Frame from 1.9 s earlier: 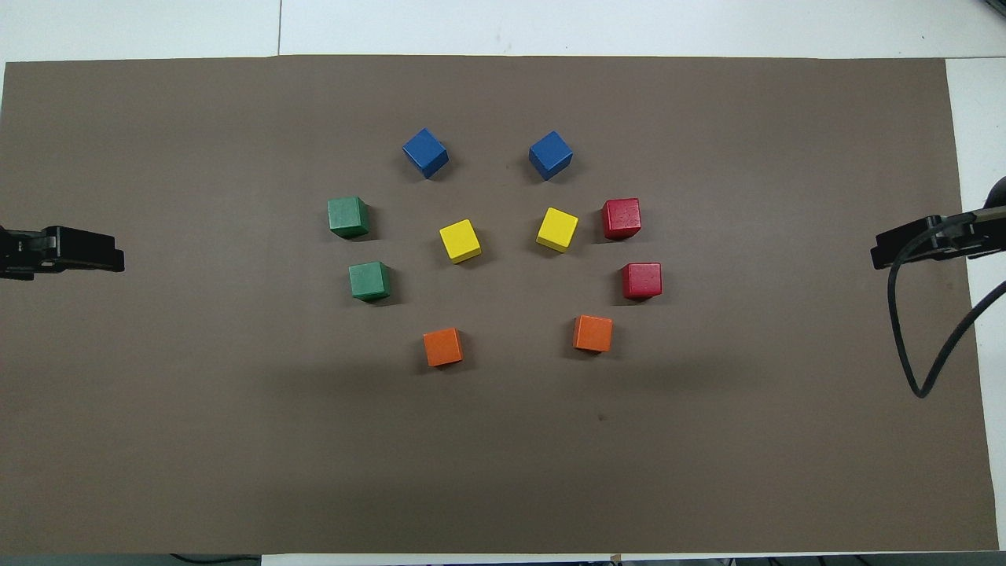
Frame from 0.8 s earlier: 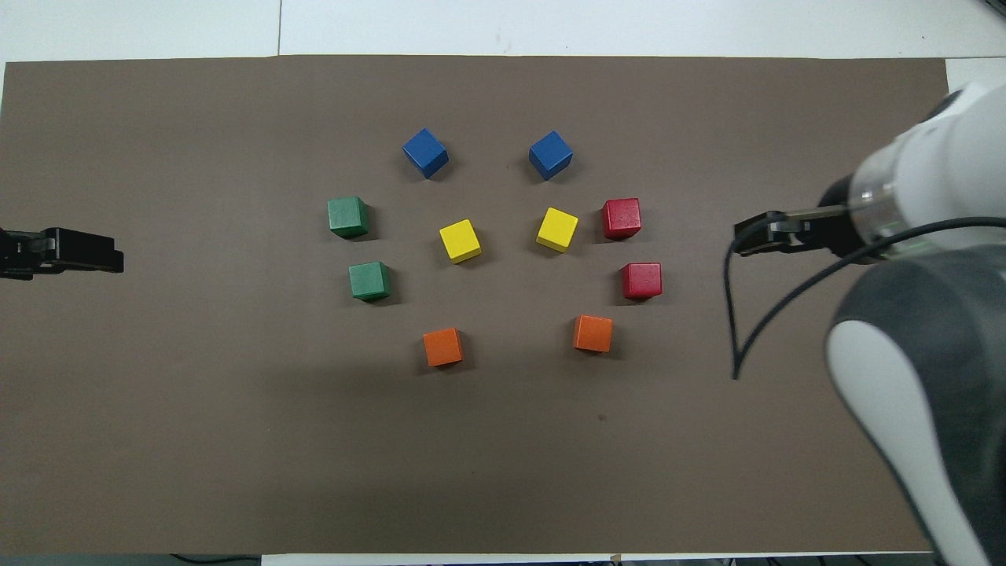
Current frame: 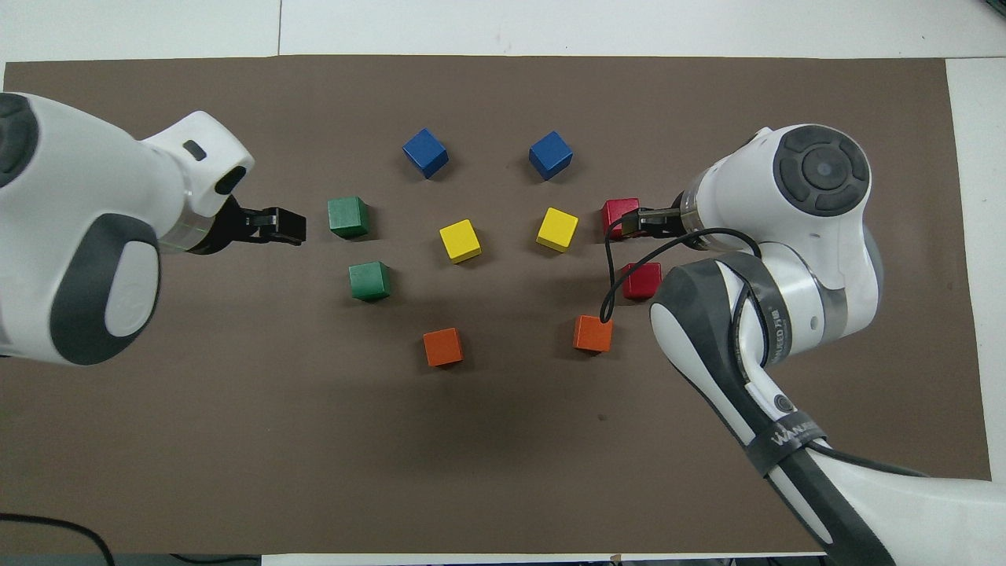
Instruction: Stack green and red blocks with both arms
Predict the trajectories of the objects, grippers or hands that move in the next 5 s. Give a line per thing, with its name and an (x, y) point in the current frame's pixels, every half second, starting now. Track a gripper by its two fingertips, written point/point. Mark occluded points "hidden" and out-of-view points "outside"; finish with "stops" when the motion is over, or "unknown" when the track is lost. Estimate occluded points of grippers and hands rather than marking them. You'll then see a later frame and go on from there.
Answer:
green block: (369, 281) (369, 281) (369, 281) (369, 281) (369, 281) (369, 283) (342, 268) (248, 257) (164, 292) (121, 316) (123, 321)
red block: (641, 280) (641, 280) (641, 280) (641, 280) (641, 280) (641, 280) (677, 256) (776, 231) (787, 235) (786, 241) (779, 246)
robot's left gripper: (294, 239)/(226, 241) (358, 253)/(300, 251) (382, 264)/(328, 262) (387, 269)/(334, 268) (391, 274)/(338, 273) (388, 276)/(356, 276) (367, 263)/(334, 264) (209, 253)/(174, 255) (127, 290)/(93, 288) (140, 311)/(107, 310) (145, 313)/(113, 313)
robot's right gripper: (701, 229)/(638, 228) (693, 247)/(633, 246) (677, 257)/(619, 259) (675, 264)/(618, 266) (672, 269)/(616, 271) (666, 275)/(617, 276) (689, 256)/(654, 257) (816, 224)/(780, 226) (806, 226)/(772, 229) (803, 233)/(771, 236) (796, 241)/(764, 244)

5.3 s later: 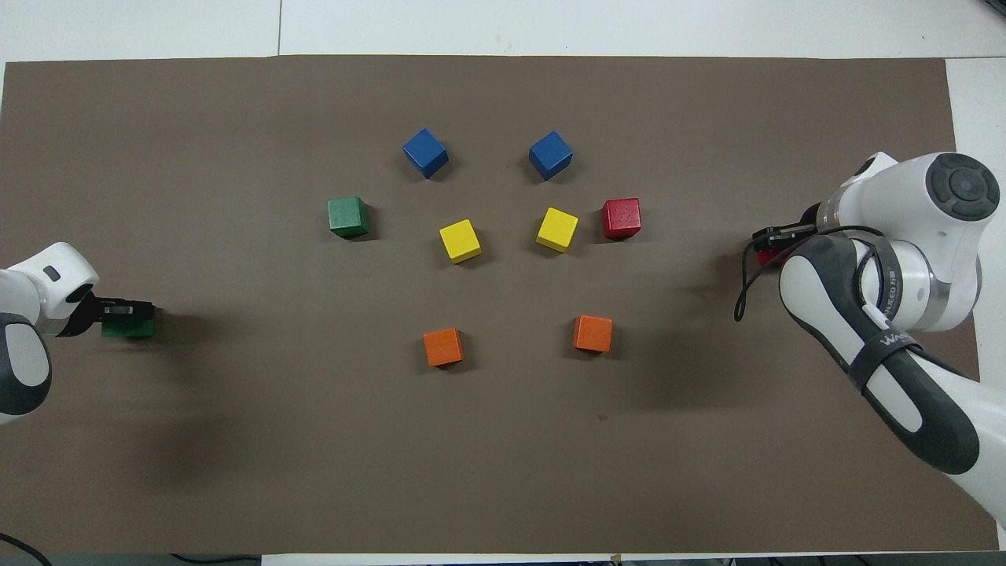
green block: (347, 217) (347, 217) (347, 217) (347, 217) (347, 217) (347, 217) (347, 217) (350, 217) (322, 204) (179, 228) (93, 271)
red block: (621, 219) (621, 219) (621, 219) (621, 219) (621, 219) (621, 219) (621, 219) (623, 220) (627, 219) (717, 209) (801, 213)
robot's left gripper: (150, 313)/(118, 313) (153, 308)/(101, 305) (161, 245)/(101, 246) (298, 199)/(239, 208) (362, 211)/(307, 217) (367, 211)/(313, 214) (374, 217)/(320, 218) (373, 225)/(343, 224) (326, 205)/(293, 207) (153, 232)/(117, 230) (120, 281)/(87, 278)
robot's right gripper: (801, 240)/(760, 244) (843, 233)/(783, 238) (793, 194)/(722, 196) (714, 174)/(647, 175) (682, 167)/(620, 165) (658, 192)/(601, 193) (656, 204)/(600, 204) (654, 216)/(601, 216) (645, 225)/(613, 226) (754, 199)/(715, 200) (827, 225)/(788, 228)

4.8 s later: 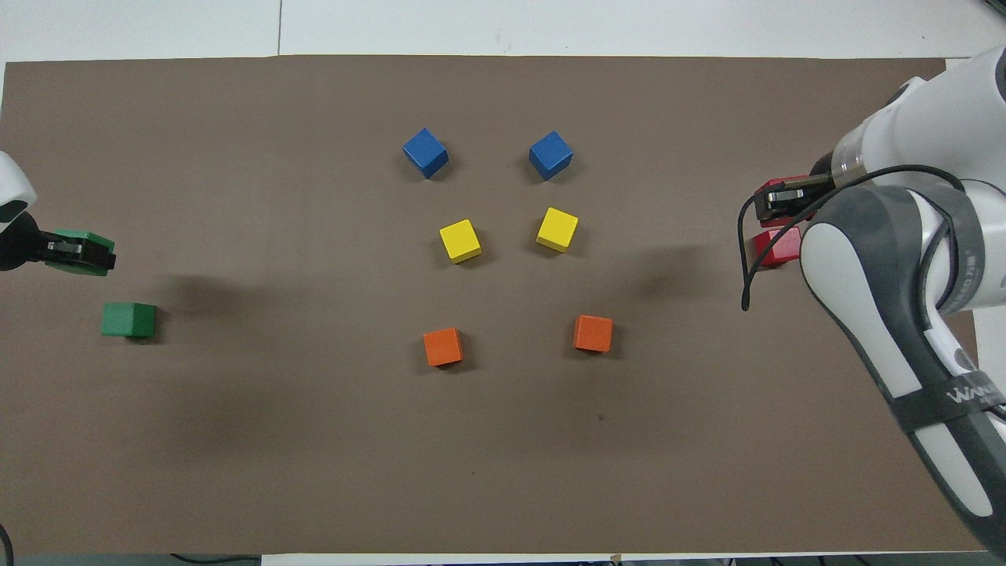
green block: (80, 253) (105, 289) (104, 303) (106, 306) stops
red block: (786, 201) (816, 225) (810, 233) (802, 238) stops
robot's left gripper: (112, 263)/(77, 261) (132, 298)/(99, 294) (127, 312)/(94, 308) (133, 315)/(101, 312) (134, 316)/(102, 313) (139, 318)/(83, 311) (105, 287)/(44, 278) (84, 246)/(16, 243) (86, 235)/(10, 238) (80, 265)/(1, 271) (77, 270)/outside
robot's right gripper: (804, 211)/(765, 214) (835, 235)/(798, 238) (830, 242)/(794, 246) (819, 248)/(784, 251) (815, 245)/(780, 248) (812, 246)/(777, 250) (810, 248)/(776, 252) (812, 248)/(778, 251) (813, 248)/(779, 251) (816, 249)/(776, 252) (827, 248)/(769, 254)

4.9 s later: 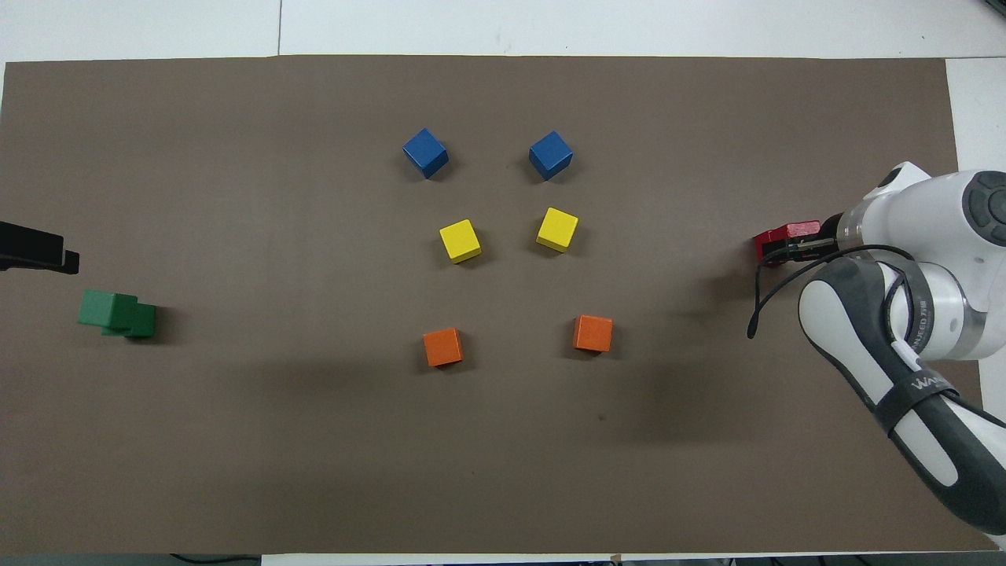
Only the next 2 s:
robot's left gripper: (75, 267)/outside (64, 277)/outside (58, 277)/outside stops
robot's right gripper: (827, 248)/(769, 253) (828, 248)/(768, 255) (886, 258)/(813, 268) (945, 285)/(861, 297) (952, 258)/(868, 269)

